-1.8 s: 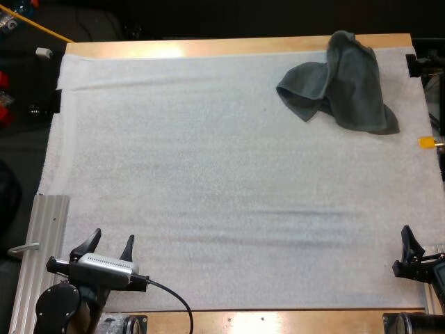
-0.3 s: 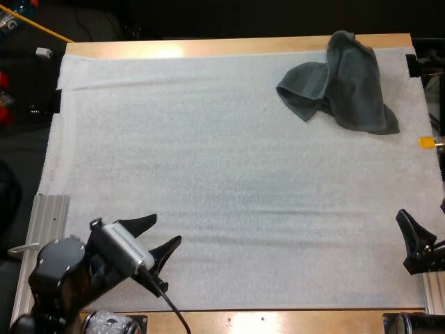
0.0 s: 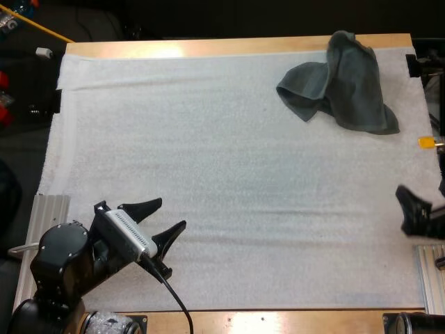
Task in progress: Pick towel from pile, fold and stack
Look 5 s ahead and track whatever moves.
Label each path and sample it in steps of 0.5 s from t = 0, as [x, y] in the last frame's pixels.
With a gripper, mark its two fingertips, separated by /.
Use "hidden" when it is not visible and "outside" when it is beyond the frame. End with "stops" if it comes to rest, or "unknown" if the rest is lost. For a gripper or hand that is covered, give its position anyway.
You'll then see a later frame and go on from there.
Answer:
dark gray towel: [335, 81] [335, 81] [335, 81] [335, 81] [335, 81] [334, 67] [326, 51] [296, 115] [280, 140] [264, 164] [249, 189]
robot's left gripper: [165, 204]/[187, 224] [165, 199]/[187, 220] [165, 199]/[187, 220] [165, 199]/[187, 219] [166, 200]/[188, 221] [167, 201]/[188, 222] [166, 200]/[187, 221] [160, 203]/[182, 225] [160, 208]/[182, 229] [160, 208]/[182, 229] [160, 214]/[182, 235]
robot's right gripper: [400, 191]/outside [393, 140]/[432, 138] [364, 110]/[398, 108] [329, 80]/[362, 79] [319, 83]/[347, 82] [337, 64]/[339, 64] [340, 17]/[342, 17] [301, 99]/[302, 98] [251, 160]/[256, 155] [244, 181]/[270, 158] [270, 207]/[294, 186]

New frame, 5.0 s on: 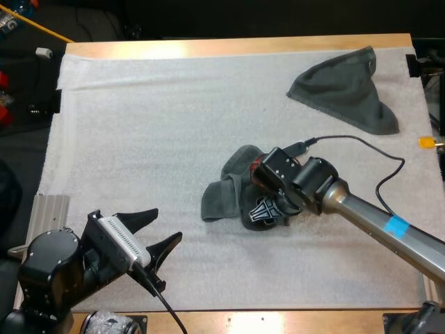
dark gray towel: [249, 189] [249, 189] [250, 190] [255, 192] [277, 204] [282, 207] [282, 207] [282, 207] [281, 206] [279, 205] [275, 204]
robot's left gripper: [160, 214]/[182, 235] [160, 231]/[181, 249] [160, 231]/[181, 249] [160, 232]/[181, 250] [160, 232]/[181, 250] [160, 232]/[181, 250] [159, 247]/[179, 264] stops
robot's right gripper: [270, 207]/[294, 186] [279, 212]/[306, 201] [277, 217]/[296, 212] [304, 212]/[305, 212] [349, 201]/[350, 201] [333, 216]/[358, 198] [301, 234]/[320, 226] [291, 235]/[310, 230] [277, 222]/[277, 222] [228, 194]/[228, 194] [198, 182]/[199, 182]

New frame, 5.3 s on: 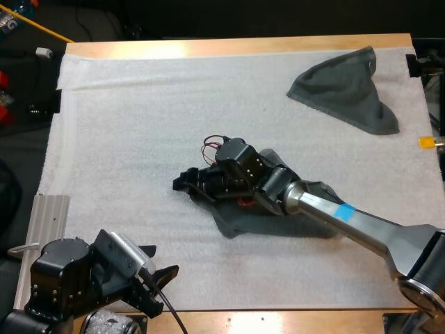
dark gray towel: [271, 203] [270, 203] [270, 203] [270, 203] [270, 203] [270, 203] [270, 202] [284, 184] [289, 184] stops
robot's left gripper: [158, 250]/[179, 267] [160, 239]/[181, 257] [165, 241]/[185, 257] [166, 237]/[186, 253] [166, 237]/[186, 253] [166, 237]/[186, 253] [166, 237]/[186, 253] [166, 237]/[186, 253] [179, 202]/[200, 215] [205, 170]/[224, 176] [219, 142]/[238, 146]
robot's right gripper: [177, 181]/[197, 177] [193, 189]/[216, 176] [250, 144]/[276, 136] [269, 138]/[294, 131] [265, 145]/[288, 139] [269, 150]/[282, 146] [270, 148]/[271, 148] [314, 110]/[315, 110] [329, 120]/[330, 120] stops

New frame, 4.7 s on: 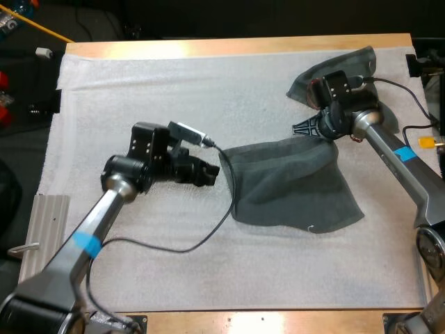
dark gray towel: [289, 184] [289, 184] [289, 184] [289, 185] [290, 173] [286, 136] [278, 148] [271, 171] [264, 194] [260, 205] [262, 198]
robot's left gripper: [211, 157]/[230, 163] [225, 138]/[243, 141] [231, 148]/[250, 151] [237, 151]/[243, 152] [239, 138]/[240, 138] [230, 107]/[231, 107] [215, 132]/[216, 132] [188, 178]/[189, 178] [207, 160]/[208, 161] [215, 138]/[215, 138] [218, 134]/[219, 135]
robot's right gripper: [329, 123]/[331, 123] [328, 123]/[329, 123] [328, 123]/[329, 123] [327, 123]/[328, 123] [327, 111]/[328, 110] [340, 84]/[341, 84] [335, 111]/[337, 110] [330, 180]/[331, 180] [301, 170]/[302, 170] [309, 138]/[310, 138] [314, 130]/[315, 130]

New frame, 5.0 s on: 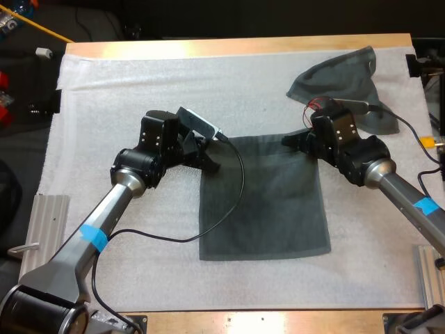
robot's left gripper: [218, 134]/[219, 135] [203, 125]/[227, 134] [175, 148]/[202, 158] [160, 202]/[187, 213] [169, 241]/[193, 249] [173, 249]/[195, 256] [174, 249]/[196, 257] [175, 246]/[197, 254] [181, 242]/[202, 250] [194, 241]/[214, 243] [202, 250]/[222, 249]
robot's right gripper: [314, 130]/[315, 130] [304, 129]/[334, 122] [332, 160]/[363, 153] [339, 208]/[369, 197] [323, 253]/[350, 244] [314, 248]/[338, 248] [312, 245]/[329, 248] [319, 243]/[326, 244] [324, 243]/[324, 243] stops

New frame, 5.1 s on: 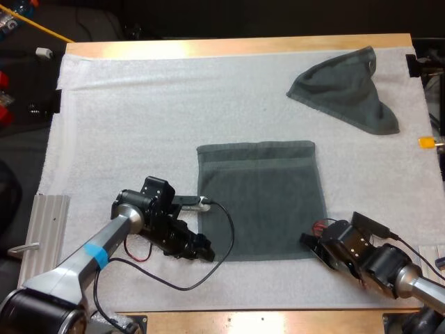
dark gray towel: [261, 201] [261, 202] [259, 207] [258, 208] [257, 195] [257, 187] [257, 184] stops
robot's left gripper: [203, 252]/[223, 250] [213, 252]/[226, 249] [213, 265]/[214, 265] [224, 257]/[225, 257] [227, 206]/[228, 206] [212, 177]/[212, 177] [212, 171]/[212, 170] [214, 162]/[221, 156] [202, 143]/[211, 142] [182, 172]/[197, 172] [182, 201]/[199, 203]
robot's right gripper: [323, 243]/[323, 243] [323, 244]/[323, 244] [321, 248]/[321, 248] [313, 246]/[313, 246] [313, 197]/[314, 197] [315, 169]/[315, 169] [311, 158]/[311, 158] [300, 128]/[311, 135] [301, 136]/[321, 135] [322, 155]/[350, 150] [334, 166]/[363, 160]

